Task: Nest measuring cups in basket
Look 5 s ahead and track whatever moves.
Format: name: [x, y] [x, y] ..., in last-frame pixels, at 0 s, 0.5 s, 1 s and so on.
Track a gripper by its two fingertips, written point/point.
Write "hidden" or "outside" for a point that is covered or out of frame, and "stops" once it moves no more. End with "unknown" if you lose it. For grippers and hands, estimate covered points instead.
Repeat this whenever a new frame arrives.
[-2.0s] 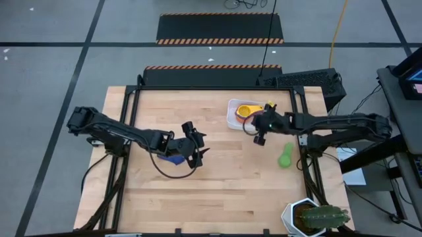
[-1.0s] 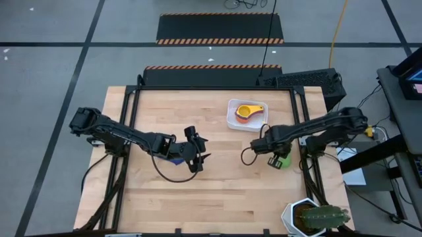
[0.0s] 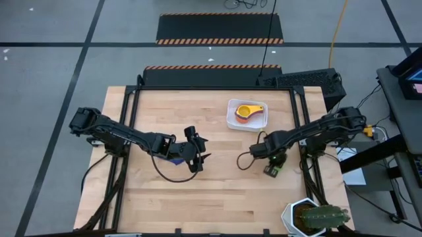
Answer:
green measuring cup: [276, 161] [253, 165] [249, 155] [245, 168] [241, 172] [241, 172] [241, 172] [241, 172] [243, 174] stops
robot's left gripper: [208, 141]/[211, 154] [208, 142]/[211, 154] [209, 142]/[212, 154] [209, 142]/[212, 154] [216, 148]/[219, 160] [225, 157]/[230, 165] [228, 157]/[232, 164] [229, 160]/[233, 166] [231, 166]/[233, 170] [232, 163]/[234, 166] [235, 165]/[238, 169]
robot's right gripper: [279, 165]/[279, 165] [255, 169]/[255, 169] [255, 157]/[257, 155] [251, 172]/[252, 169] [245, 168]/[247, 164] [251, 147]/[252, 143] [256, 145]/[257, 141] stops

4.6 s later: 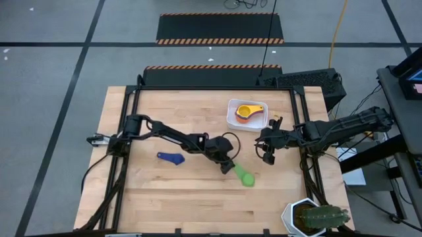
green measuring cup: [244, 175] [244, 177] [245, 179] [244, 178] [245, 179] [245, 174] [241, 157] [238, 143] [238, 142] [236, 135] [235, 131]
robot's left gripper: [232, 163]/[234, 166] [236, 166]/[238, 169] [237, 168]/[237, 169] [232, 168]/[235, 174] [231, 171]/[233, 174] [237, 168]/[237, 168] [231, 140]/[231, 140] [229, 138]/[229, 139] [229, 137]/[229, 140] [222, 128]/[224, 135] [223, 127]/[224, 133]
robot's right gripper: [255, 145]/[256, 141] [255, 145]/[256, 141] [255, 145]/[256, 141] [255, 145]/[256, 141] [255, 145]/[256, 141] [255, 145]/[256, 141] [249, 140]/[250, 136] [233, 139]/[234, 135] [232, 139]/[232, 138] [234, 127]/[234, 127] [228, 122]/[228, 122]

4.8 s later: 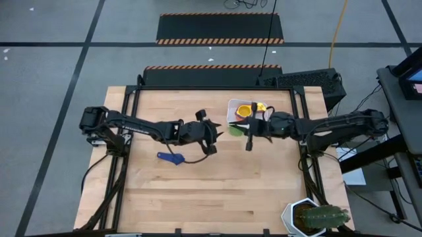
green measuring cup: [235, 130] [234, 134] [233, 138] [232, 143] [227, 129] [224, 115] [240, 101] [254, 96] [251, 99] [250, 102] [251, 105]
robot's left gripper: [222, 126]/[223, 133] [227, 131]/[228, 138] [233, 141]/[232, 149] [233, 146]/[232, 151] [229, 142]/[229, 143] [225, 124]/[225, 124] [238, 109]/[238, 110] [252, 107]/[252, 108] [247, 111]/[247, 112] [245, 112]/[245, 114] [245, 116]/[245, 117]
robot's right gripper: [230, 124]/[230, 124] [229, 128]/[229, 128] [232, 136]/[232, 136] [231, 136]/[231, 136] [232, 132]/[231, 128] [244, 128]/[246, 120] [255, 117]/[259, 109] [267, 114]/[271, 107] stops

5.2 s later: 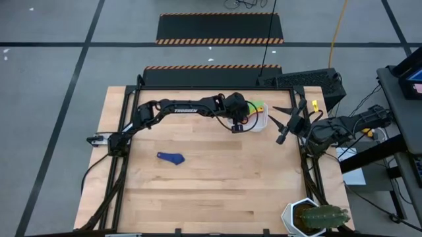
robot's left gripper: [245, 115]/[245, 118] [245, 113]/[246, 119] [247, 114]/[248, 120] [246, 113]/[247, 119] [247, 115]/[248, 124] [242, 108]/[244, 116] [218, 140]/[217, 147] [201, 154]/[202, 161] [182, 146]/[184, 152] [182, 147]/[183, 154] [174, 154]/[175, 161]
robot's right gripper: [269, 115]/[273, 108] [269, 115]/[273, 108] [269, 115]/[273, 108] [269, 115]/[273, 108] [268, 116]/[273, 109] [268, 117]/[272, 110] [261, 122]/[263, 116] [254, 122]/[254, 122] [257, 119]/[257, 119] [259, 113]/[259, 113] [254, 115]/[254, 115]

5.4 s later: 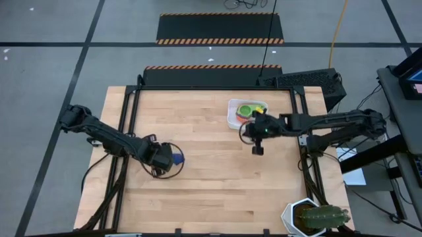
blue measuring cup: [171, 158] [172, 158] [174, 158] [176, 159] [179, 159] [180, 160] [180, 161] [188, 158] [206, 136] [216, 130] [218, 134]
robot's left gripper: [158, 152]/[161, 161] [152, 150]/[160, 156] [156, 155]/[163, 159] [159, 154]/[165, 158] [162, 152]/[169, 156] [168, 154]/[174, 157] [169, 155]/[173, 158] [178, 156]/[178, 156] [193, 129]/[193, 129] [209, 128]/[209, 128] [212, 132]/[212, 133]
robot's right gripper: [243, 134]/[243, 134] [243, 142]/[243, 142] [244, 143]/[244, 143] [244, 144]/[244, 144] [243, 145]/[243, 145] [243, 145]/[243, 145] [243, 145]/[243, 145] [243, 145]/[243, 145] [229, 141]/[229, 139] [214, 134]/[215, 126] [215, 131]/[215, 130]

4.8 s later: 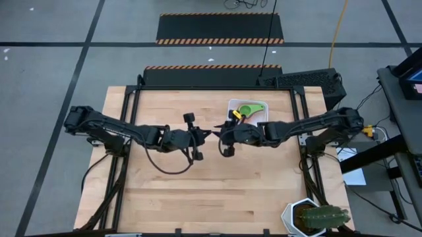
blue measuring cup: [218, 134] [220, 134] [234, 146] [239, 159] [238, 160] [239, 149] [240, 138] [241, 128] [251, 103] [256, 91] [255, 91]
robot's left gripper: [212, 132]/[212, 132] [211, 129]/[212, 134] [215, 133]/[216, 144] [231, 150]/[229, 161] [237, 158]/[234, 170] [236, 161]/[235, 164] [236, 156]/[236, 156] [236, 135]/[236, 135] [243, 106]/[243, 107] [253, 100]/[253, 100] [252, 103]/[252, 103]
robot's right gripper: [214, 132]/[215, 126] [217, 133]/[217, 132] [229, 143]/[229, 143] [239, 155]/[239, 155] [239, 156]/[239, 156] [239, 156]/[239, 156] [238, 149]/[237, 145] [247, 139]/[248, 133] [259, 138]/[260, 133] [269, 135]/[270, 129] [270, 134]/[270, 129]

